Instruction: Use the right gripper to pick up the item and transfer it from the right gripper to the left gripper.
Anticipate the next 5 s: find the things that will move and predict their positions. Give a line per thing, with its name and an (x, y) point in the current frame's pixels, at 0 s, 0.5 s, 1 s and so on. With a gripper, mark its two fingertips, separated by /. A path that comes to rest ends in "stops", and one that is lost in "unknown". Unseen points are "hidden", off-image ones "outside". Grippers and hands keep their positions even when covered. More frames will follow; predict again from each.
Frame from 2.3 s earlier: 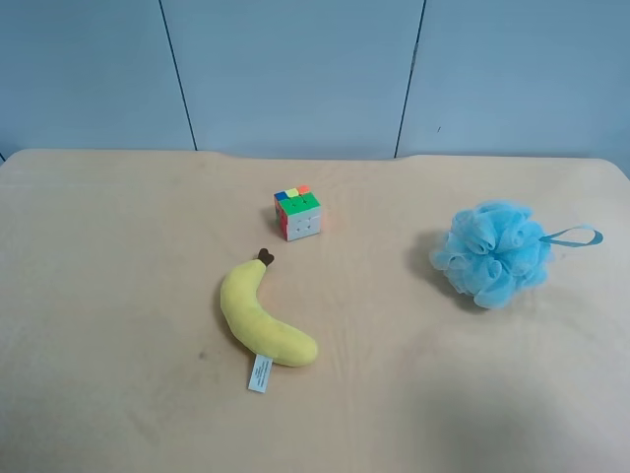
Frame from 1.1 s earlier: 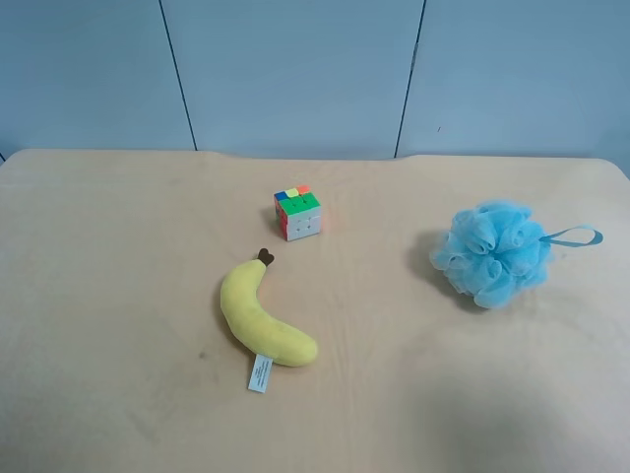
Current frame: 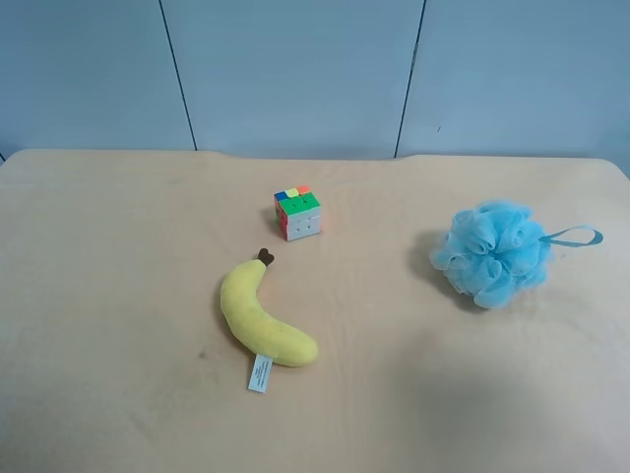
blue mesh bath sponge: (493, 253) (493, 253) (493, 253) (492, 255) (487, 259) (483, 264) (485, 261) (486, 258) (468, 227) (437, 186) (383, 118)
right gripper: outside outside outside (504, 196)/(519, 164) (459, 228)/(470, 199) (454, 239)/(462, 213) (453, 224)/(461, 208) (453, 210)/(459, 204) (442, 173)/(448, 168) (420, 123)/(426, 118) (376, 51)/(382, 48)

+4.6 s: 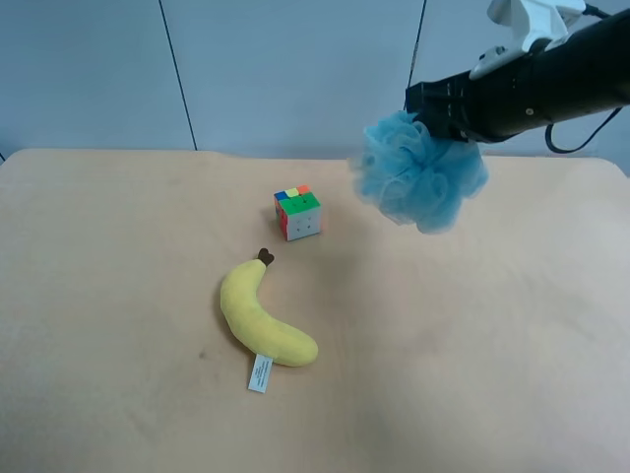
blue mesh bath sponge: (420, 169) (368, 98) (346, 67) (344, 64) (326, 45) (311, 31) (311, 31) (311, 31) (325, 24) (326, 25) (333, 27)
left gripper: outside outside outside outside outside (122, 45)/(105, 71) (163, 29)/(143, 63) (277, 63)/(242, 61) (348, 16)/(299, 30) (348, 26)/(301, 29) (316, 36)/(298, 35)
right gripper: (407, 102)/(412, 97) (364, 31)/(370, 30) (346, 0)/(352, 0) (344, 0)/(350, 0) (342, 0)/(348, 0) outside outside outside outside outside outside

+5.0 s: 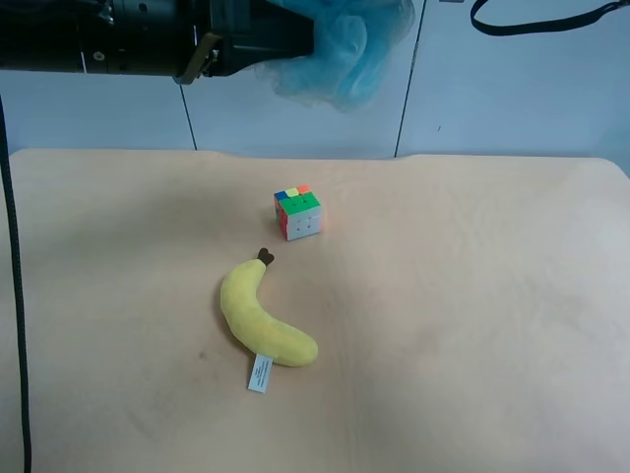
blue mesh bath sponge: (334, 27) (335, 27) (334, 29) (322, 31) (300, 35) (286, 36) (273, 36) (260, 36) (255, 87) (244, 148) (179, 141)
left gripper: (313, 36)/(298, 35) (312, 36)/(298, 35) (311, 36)/(297, 35) (298, 37)/(286, 36) (280, 41)/(269, 38) (267, 44)/(257, 39) (256, 44)/(247, 39) (243, 46)/(235, 40) (249, 105)/(241, 97) (254, 174)/(244, 163) (192, 154)/(185, 146)
right gripper: outside outside (345, 0)/(353, 0) outside (538, 20)/(547, 2) outside outside outside outside outside outside

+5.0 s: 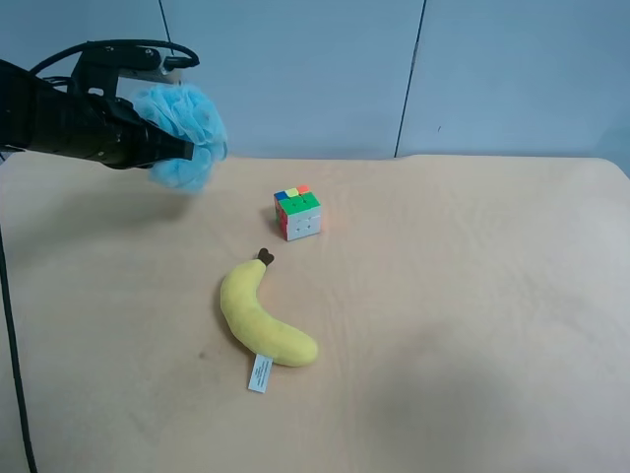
blue mesh bath sponge: (179, 137) (180, 180) (183, 188) (186, 194) (189, 197) (191, 201) stops
left gripper: (192, 151)/(185, 143) (188, 185)/(182, 178) (190, 192)/(184, 184) (186, 186)/(177, 175) (173, 162)/(157, 145) (161, 139)/(138, 114) (124, 129)/(85, 104) (61, 108)/(56, 98) (69, 223)/(68, 215) outside outside

